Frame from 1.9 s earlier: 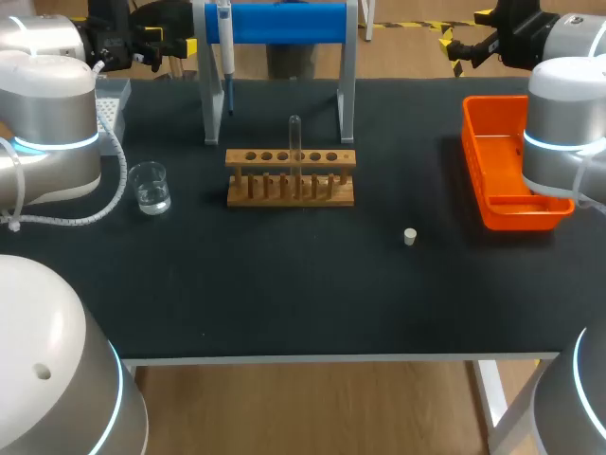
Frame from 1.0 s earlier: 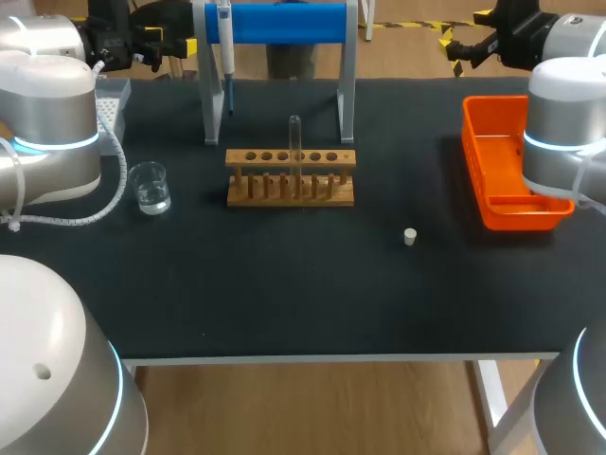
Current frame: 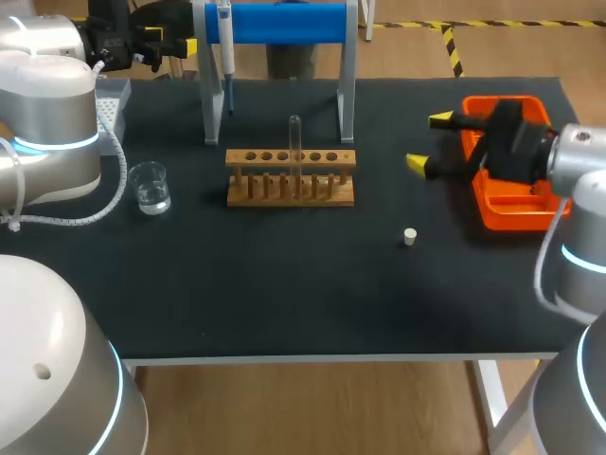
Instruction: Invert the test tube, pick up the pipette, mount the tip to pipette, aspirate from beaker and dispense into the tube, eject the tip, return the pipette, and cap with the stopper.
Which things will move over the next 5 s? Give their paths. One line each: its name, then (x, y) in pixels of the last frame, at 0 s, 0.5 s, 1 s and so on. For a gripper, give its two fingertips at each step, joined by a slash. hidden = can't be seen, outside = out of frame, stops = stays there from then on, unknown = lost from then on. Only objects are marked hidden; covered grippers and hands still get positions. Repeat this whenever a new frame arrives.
robot's left gripper: (163, 32)/(193, 42) (163, 32)/(193, 42) (163, 33)/(194, 43) (195, 110)/(227, 127) (211, 149)/(244, 174) stops
robot's right gripper: (405, 157)/(425, 123) (387, 177)/(408, 140) (387, 177)/(408, 141) (387, 177)/(408, 141) (387, 177)/(408, 141) (387, 178)/(408, 141) (373, 169)/(389, 131) (352, 142)/(358, 105) (331, 144)/(330, 109) (309, 151)/(305, 117) (292, 152)/(287, 119)

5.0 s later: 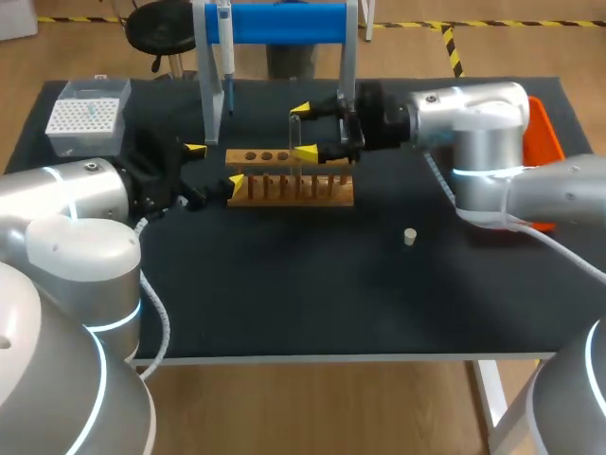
clear glass test tube: (296, 156) (296, 156) (296, 156) (295, 154) (296, 149) (296, 143) (298, 134) (301, 128) (306, 126) (309, 126) (316, 133)
robot's right gripper: (292, 152)/(287, 119) (284, 151)/(278, 121) (281, 144)/(278, 129) (280, 140)/(278, 131) (280, 135)/(279, 128) (281, 127)/(279, 120) (281, 117)/(280, 110) (284, 111)/(283, 104) (292, 106)/(291, 99) (292, 107)/(292, 100) (301, 105)/(300, 102)

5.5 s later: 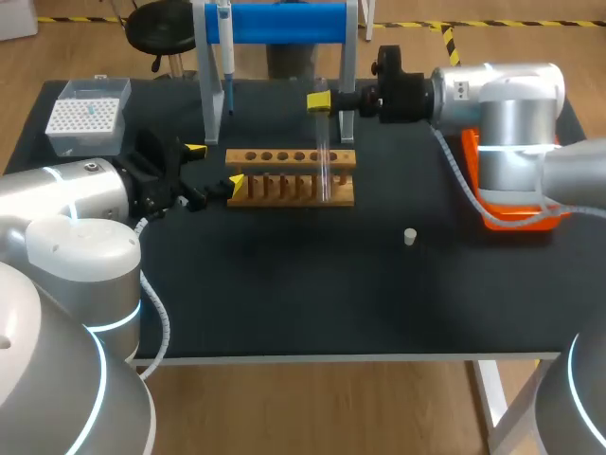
clear glass test tube: (323, 140) (327, 144) (331, 150) stops
robot's left gripper: (208, 152)/(240, 176) (208, 152)/(240, 176) (208, 152)/(240, 176) (208, 152)/(240, 176) (208, 152)/(240, 176) (208, 152)/(240, 176) (208, 152)/(240, 176) (217, 129)/(246, 166) (228, 127)/(242, 178) (232, 126)/(244, 179) (250, 120)/(254, 167)
robot's right gripper: (304, 101)/(304, 104) (303, 107)/(304, 115) (310, 115)/(310, 124) (308, 123)/(308, 132) stops

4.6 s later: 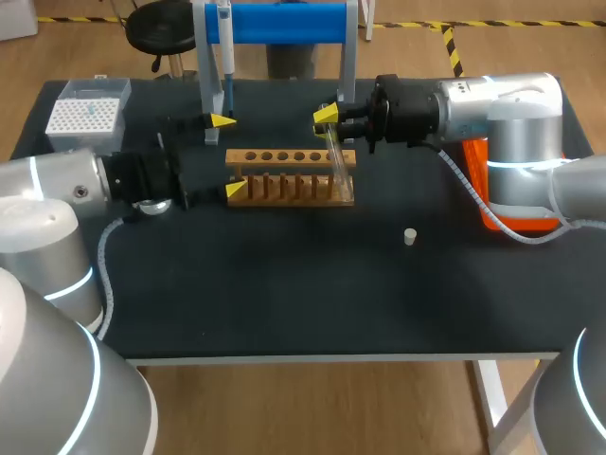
robot's left gripper: (236, 126)/(246, 178) (256, 120)/(257, 165) (288, 133)/(286, 172) (313, 144)/(310, 181) (340, 150)/(333, 187) (352, 146)/(346, 182) (352, 152)/(348, 176) (354, 161)/(351, 176) stops
robot's right gripper: (311, 121)/(311, 129) (311, 121)/(311, 129) (311, 121)/(311, 129) (311, 121)/(311, 129) (311, 121)/(311, 129) (311, 121)/(311, 129) (311, 121)/(311, 129) (311, 121)/(311, 129) (311, 119)/(311, 129) (311, 105)/(310, 143) (311, 105)/(310, 143)

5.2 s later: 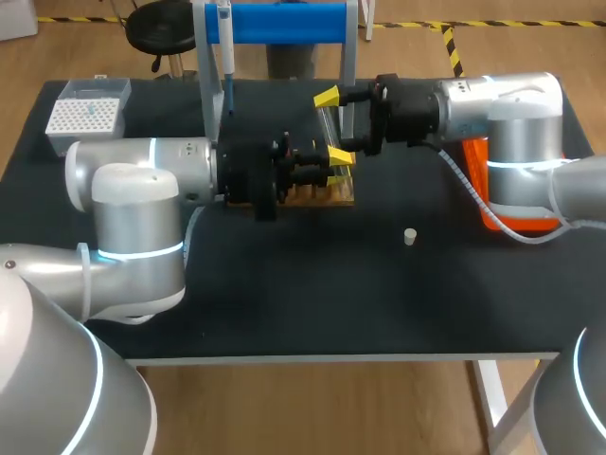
clear glass test tube: (334, 150) (334, 150) (334, 150) (334, 150) (334, 150) (334, 150) (334, 150) (331, 147) (325, 143) (318, 138) (314, 135)
robot's left gripper: (352, 164)/(350, 172) (352, 164)/(350, 172) (352, 164)/(350, 172) (352, 164)/(350, 172) (352, 164)/(350, 172) (352, 164)/(350, 172) (352, 164)/(350, 172) (352, 164)/(350, 172) (335, 139)/(336, 150) (330, 129)/(332, 141) (329, 126)/(331, 138)
robot's right gripper: (312, 105)/(310, 143) (351, 107)/(347, 132) (368, 136)/(369, 135) (360, 163)/(369, 149) (355, 180)/(367, 158) (347, 192)/(363, 163) (340, 195)/(356, 164) stops

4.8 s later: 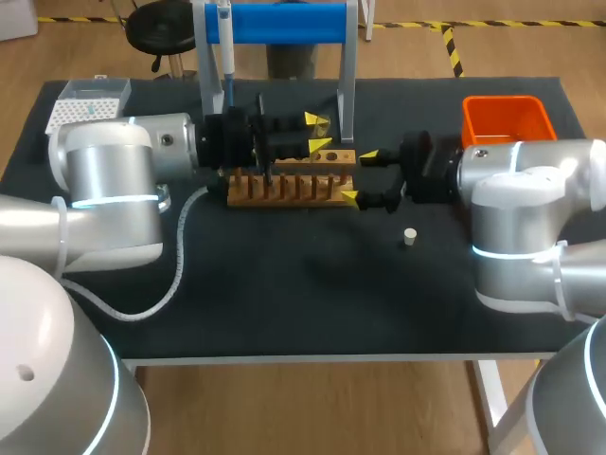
clear glass test tube: (316, 138) (310, 130) (309, 121) (310, 118) stops
robot's left gripper: (330, 126)/(331, 138) (323, 113)/(325, 123) (321, 98)/(324, 106) (321, 93)/(324, 101) (316, 91)/(318, 99) (312, 91)/(315, 99) (311, 89)/(314, 97) (314, 88)/(317, 96) (315, 93)/(318, 101) stops
robot's right gripper: (340, 195)/(356, 164) (340, 195)/(356, 164) (340, 195)/(356, 164) (340, 195)/(356, 164) (339, 195)/(355, 164) (333, 193)/(351, 162) (329, 190)/(348, 160) stops

